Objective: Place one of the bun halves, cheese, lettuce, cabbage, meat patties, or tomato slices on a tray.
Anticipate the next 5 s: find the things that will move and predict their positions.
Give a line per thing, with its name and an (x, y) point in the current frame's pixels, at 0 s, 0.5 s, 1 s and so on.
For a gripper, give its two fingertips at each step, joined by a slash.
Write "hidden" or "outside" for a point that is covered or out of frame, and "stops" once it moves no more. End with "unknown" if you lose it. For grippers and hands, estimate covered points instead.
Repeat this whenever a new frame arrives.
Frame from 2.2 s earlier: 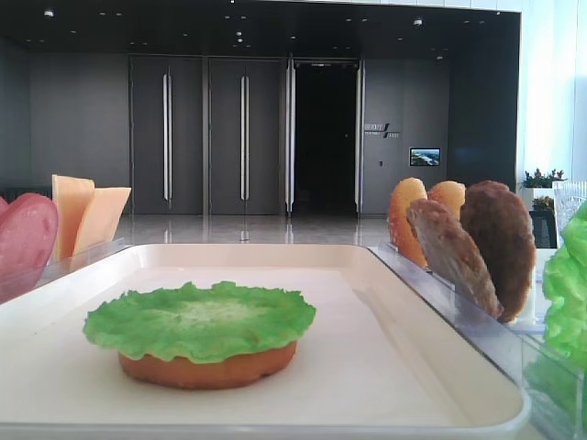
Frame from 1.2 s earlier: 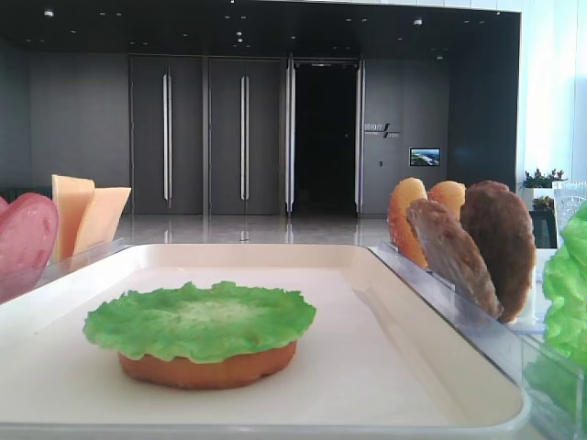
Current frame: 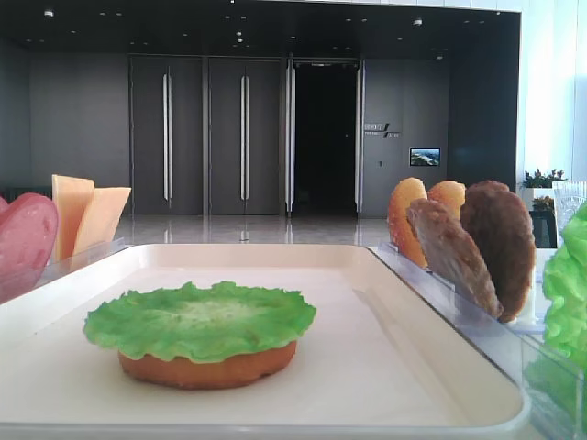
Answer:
robot's left gripper: outside outside outside outside outside outside outside/(64, 144) outside/(67, 180) outside/(72, 180) outside/(73, 229) outside/(70, 237)

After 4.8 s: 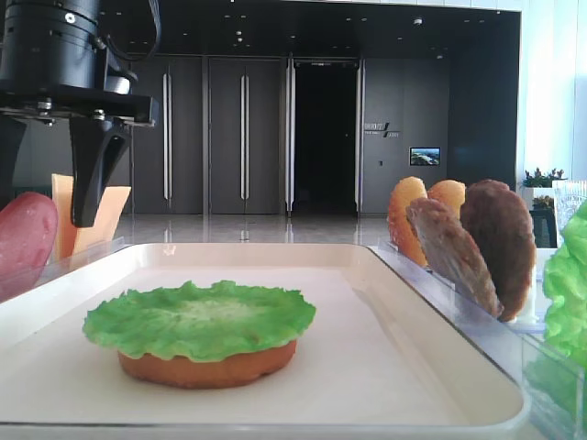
red tomato slice: (21, 246) (21, 246) (21, 246) (36, 229) (54, 210) (73, 189) (99, 157) (12, 127) (33, 146) (165, 156) (242, 186)
robot's left gripper: outside/(74, 237) outside/(72, 237) outside/(70, 237) (8, 229)/(60, 235) (28, 230)/(35, 231) (66, 172)/(72, 172) (93, 134)/(100, 134) outside outside (153, 126)/(160, 121) (217, 172)/(224, 167)

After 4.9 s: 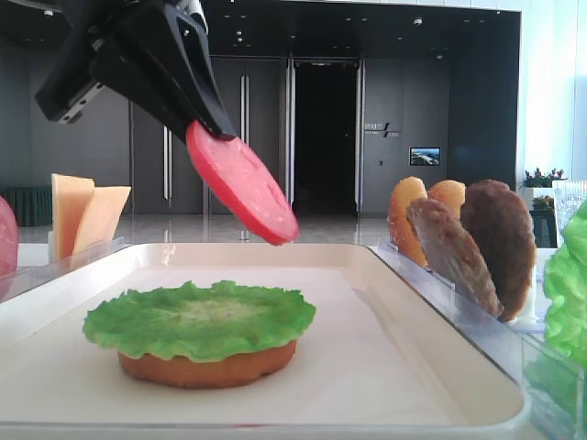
red tomato slice: (242, 182) (240, 198) (236, 212) (230, 224) (232, 227) (233, 227) (235, 227) (252, 243) (253, 244) (244, 250) (241, 252)
robot's left gripper: (217, 156)/(223, 151) (215, 179)/(221, 173) (217, 179)/(224, 174) (204, 198)/(211, 193) (210, 201)/(217, 196) (211, 201)/(217, 195) (213, 201)/(220, 196) (228, 218)/(235, 212) (231, 218)/(237, 213) (220, 225)/(227, 220) (217, 227)/(223, 223)

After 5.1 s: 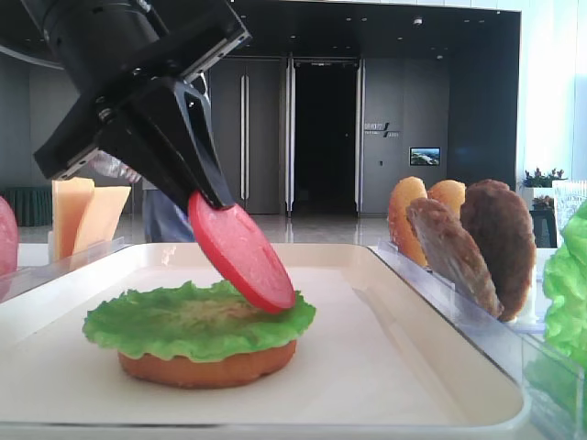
red tomato slice: (241, 252) (228, 263) (213, 294) (207, 306) stops
robot's left gripper: (217, 227)/(224, 223) (186, 245)/(236, 210) (104, 274)/(171, 244) (75, 241)/(156, 208) (95, 114)/(153, 104) (15, 113)/(80, 107) outside outside outside stops

